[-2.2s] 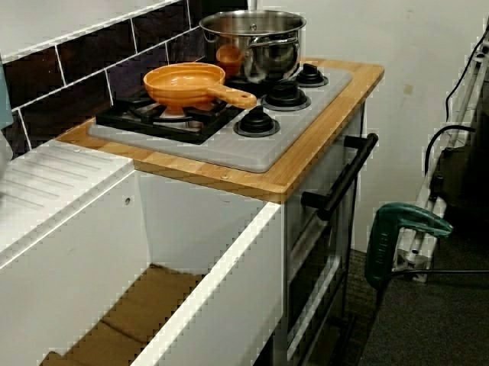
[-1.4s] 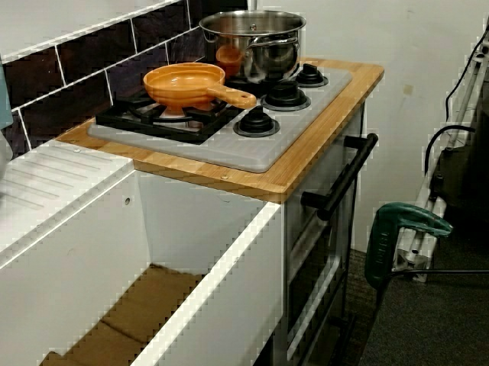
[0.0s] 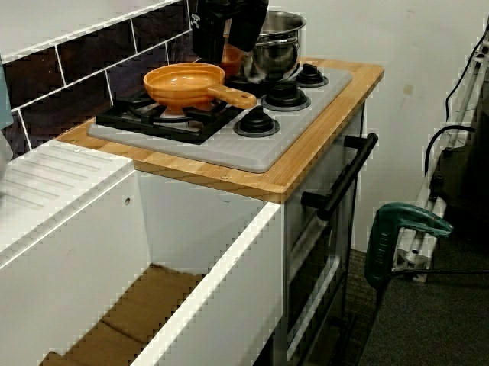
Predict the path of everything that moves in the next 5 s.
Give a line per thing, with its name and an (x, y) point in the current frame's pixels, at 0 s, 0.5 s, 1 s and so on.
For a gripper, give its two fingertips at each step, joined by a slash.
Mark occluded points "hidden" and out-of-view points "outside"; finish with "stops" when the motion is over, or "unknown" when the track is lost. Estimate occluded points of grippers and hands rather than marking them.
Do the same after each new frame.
orange frying pan: (194, 86) (194, 86) (194, 86) (194, 86) (193, 82) (189, 72) (186, 63) (188, 26) (196, 4) (211, 1) hidden
black robot gripper: (211, 59)/(241, 48) (209, 83)/(241, 71) (213, 97)/(245, 83) (219, 108)/(250, 93) (222, 110)/(252, 95) (221, 97)/(247, 86) (220, 85)/(241, 77) (221, 49)/(243, 41) (225, 23)/(246, 18) (232, 11)/(250, 12) (249, 7)/(262, 8)

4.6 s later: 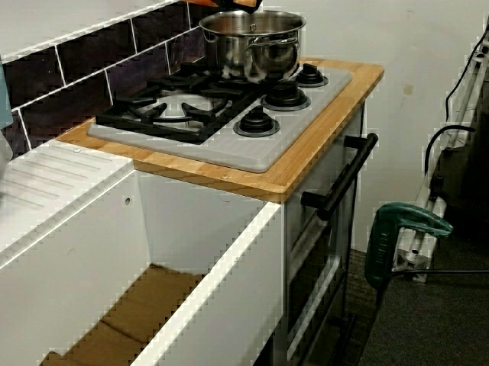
orange frying pan: (214, 1) hidden hidden hidden hidden (284, 2) hidden hidden hidden hidden hidden
black robot gripper: (234, 9)/(251, 11) (252, 6)/(265, 7) (271, 4)/(280, 4) (286, 3)/(292, 2) (286, 10)/(294, 6) (286, 16)/(295, 9) outside outside outside outside outside

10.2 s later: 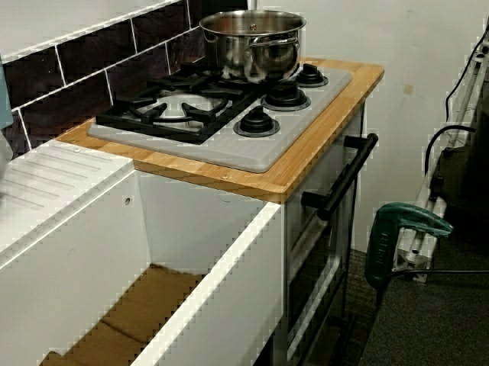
orange frying pan: hidden hidden (173, 13) (186, 40) (193, 59) (199, 77) (202, 88) (200, 88) stops
black robot gripper: outside outside (207, 33)/(231, 24) (222, 63)/(246, 53) (228, 82)/(252, 71) (232, 98)/(255, 87) (232, 102)/(257, 90) (226, 90)/(256, 76) (220, 77)/(254, 61) outside outside

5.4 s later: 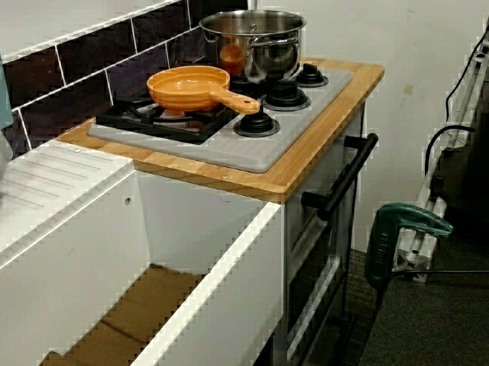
black robot gripper: outside outside outside (235, 67)/(264, 56) (237, 63)/(263, 53) (238, 59)/(262, 49) (240, 43)/(262, 34) (242, 25)/(263, 16) (244, 14)/(264, 5) outside outside

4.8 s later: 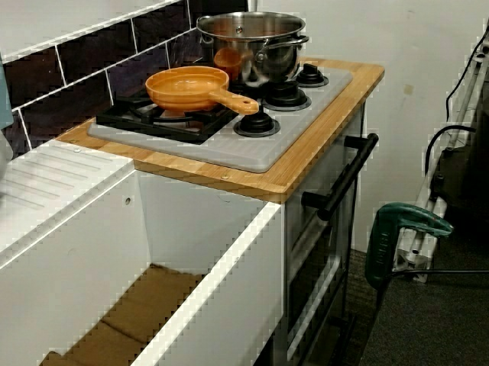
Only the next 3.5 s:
black robot gripper: outside outside (128, 62)/(163, 50) (131, 72)/(165, 60) (136, 90)/(170, 75) (144, 100)/(175, 86) (154, 106)/(180, 92) (164, 108)/(180, 95)

